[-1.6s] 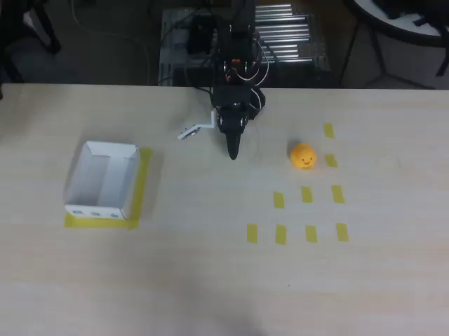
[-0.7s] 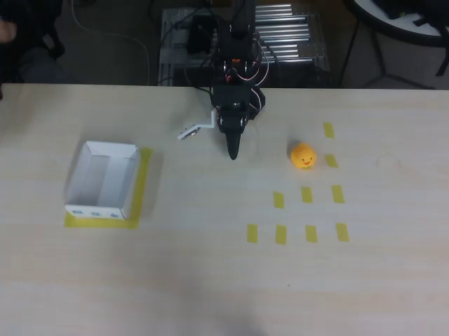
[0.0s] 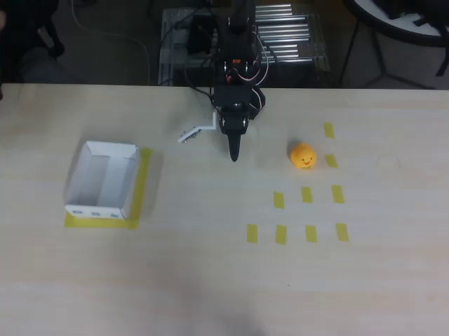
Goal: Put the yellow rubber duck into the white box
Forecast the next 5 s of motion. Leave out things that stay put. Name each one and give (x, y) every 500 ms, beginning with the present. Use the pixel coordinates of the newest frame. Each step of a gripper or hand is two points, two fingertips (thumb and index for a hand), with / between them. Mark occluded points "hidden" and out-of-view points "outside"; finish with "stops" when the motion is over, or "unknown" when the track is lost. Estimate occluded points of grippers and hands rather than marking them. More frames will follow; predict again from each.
human hand: (1, 27)/(4, 16) outside outside outside outside outside (15, 138)/(2, 144) (18, 138)/(3, 151) (17, 141)/(5, 153) (3, 144)/(4, 160) outside
gripper: (236, 162)/(236, 162) (231, 158)/(231, 158) (249, 157)/(254, 160) (271, 126)/(319, 136) (275, 132)/(324, 139) (280, 144)/(328, 153) (287, 153)/(333, 163) (287, 154)/(331, 162) (288, 155)/(327, 164) (291, 158)/(303, 161) (291, 158)/(298, 161)

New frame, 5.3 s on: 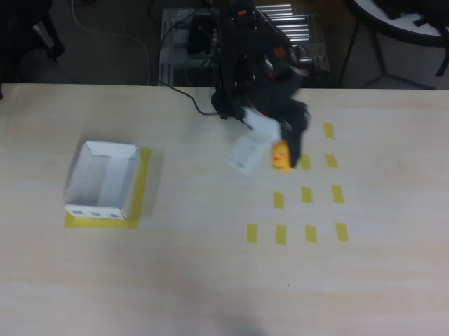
yellow rubber duck: (281, 155) (123, 115) (108, 132) (111, 150) (105, 156) (102, 158) (99, 163) (98, 180) (98, 183) stops
gripper: (282, 164)/(288, 167) (123, 125)/(119, 125) (107, 139)/(102, 140) (110, 158)/(105, 160) (104, 163)/(98, 166) (101, 164)/(90, 167) (98, 167)/(86, 170) (100, 167)/(87, 171) (157, 141)/(157, 141) (237, 159)/(237, 159) (238, 162)/(238, 162)

